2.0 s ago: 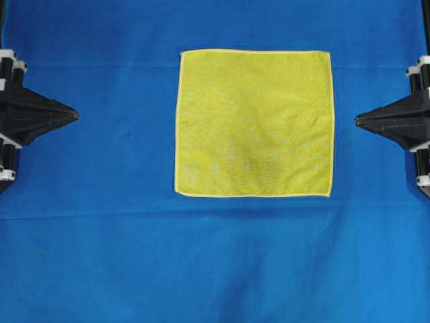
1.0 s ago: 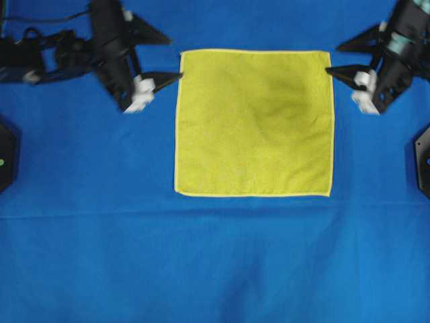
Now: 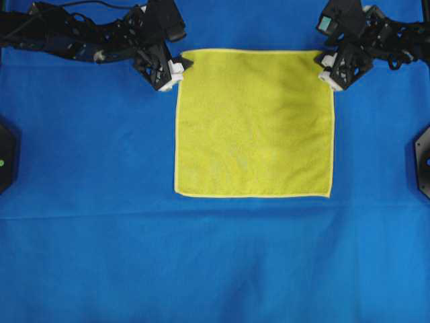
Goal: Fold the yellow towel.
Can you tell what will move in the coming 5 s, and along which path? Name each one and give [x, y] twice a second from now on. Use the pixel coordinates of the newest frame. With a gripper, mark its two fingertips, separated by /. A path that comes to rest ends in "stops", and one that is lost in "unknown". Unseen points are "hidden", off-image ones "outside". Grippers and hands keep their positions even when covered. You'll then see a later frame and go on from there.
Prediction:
yellow towel: [255, 123] [255, 122] [256, 115] [256, 124] [255, 135] [255, 146] [254, 155] [254, 155] [254, 155] [253, 152] [253, 148]
robot's left gripper: [181, 35]/[195, 67] [189, 50]/[191, 54] [190, 39]/[191, 43] [192, 63]/[193, 68] [176, 146]/[176, 151] [180, 177]/[180, 183] [185, 170]/[181, 197] [190, 135]/[189, 165] [189, 113]/[191, 141] [187, 115]/[189, 135] [186, 124]/[186, 128]
robot's right gripper: [314, 66]/[332, 38] [318, 56]/[324, 46] [323, 46]/[330, 35] [320, 67]/[326, 56] [320, 140]/[323, 128] [320, 165]/[322, 153] [322, 176]/[327, 146] [325, 145]/[334, 108] [321, 139]/[335, 107] [321, 135]/[331, 111] [324, 128]/[328, 117]

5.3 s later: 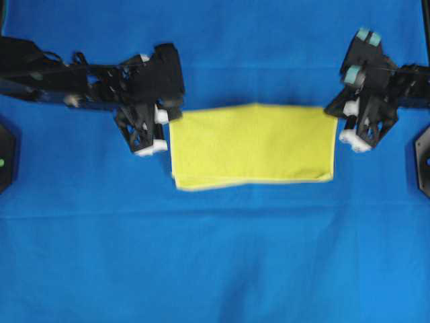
yellow towel: [253, 145] [255, 118] [265, 110] [283, 108] [305, 113] [327, 118] [292, 129] [262, 131] [248, 132] [238, 133] [238, 133]
robot's left gripper: [181, 114]/[182, 119] [172, 111]/[172, 117] [176, 130]/[176, 136] [226, 182]/[225, 188] [272, 189]/[271, 196] [339, 202]/[338, 209] [282, 203]/[282, 209] [237, 206]/[237, 211] [228, 204]/[228, 210] [222, 182]/[216, 224] [196, 153]/[191, 196]
robot's right gripper: [324, 118]/[329, 107] [337, 102]/[341, 90] [331, 82]/[337, 70] [302, 23]/[310, 12] [282, 8]/outside [333, 21]/[342, 11] [287, 36]/[293, 25] [237, 42]/[243, 31] [236, 44]/[242, 33] [230, 53]/[249, 22] [259, 47]/[278, 12]

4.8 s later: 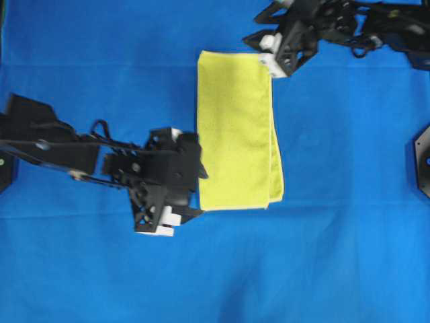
yellow towel: [238, 133] [238, 133] [238, 133] [238, 133] [238, 133] [238, 132] [239, 131] [239, 123] [241, 116] [242, 134] [241, 148]
robot's left gripper: [207, 175]/[201, 217] [174, 108]/[172, 154] [157, 90]/[158, 135] [164, 78]/[168, 121] [194, 53]/[205, 88] [206, 48]/[218, 77] [215, 62]/[217, 67] [215, 46]/[217, 51] [219, 39]/[221, 44] [216, 90]/[217, 97] [210, 157]/[209, 163]
robot's right gripper: [241, 46]/[261, 13] [294, 55]/[312, 18] [316, 67]/[334, 30] [303, 66]/[320, 30] [262, 72]/[280, 41] [256, 77]/[273, 49] [259, 67]/[265, 57] [263, 57]/[270, 48] [267, 50]/[275, 40] [277, 92]/[283, 80] [274, 151]/[276, 138]

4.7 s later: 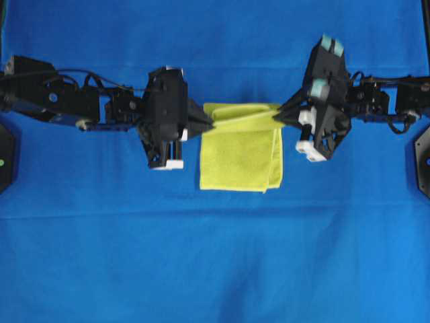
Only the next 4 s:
robot's left gripper: [211, 124]/[211, 130] [209, 165]/[208, 171] [212, 166]/[211, 177] [209, 166]/[203, 196] [175, 162]/[166, 200] [97, 136]/[87, 179] [65, 125]/[58, 164] [64, 120]/[59, 157] [64, 115]/[60, 153]
robot's right gripper: [277, 121]/[281, 109] [270, 161]/[273, 148] [270, 173]/[274, 152] [273, 197]/[278, 160] [294, 182]/[292, 136] [354, 153]/[350, 101] [362, 151]/[360, 105] [358, 152]/[357, 106] [358, 152]/[357, 106]

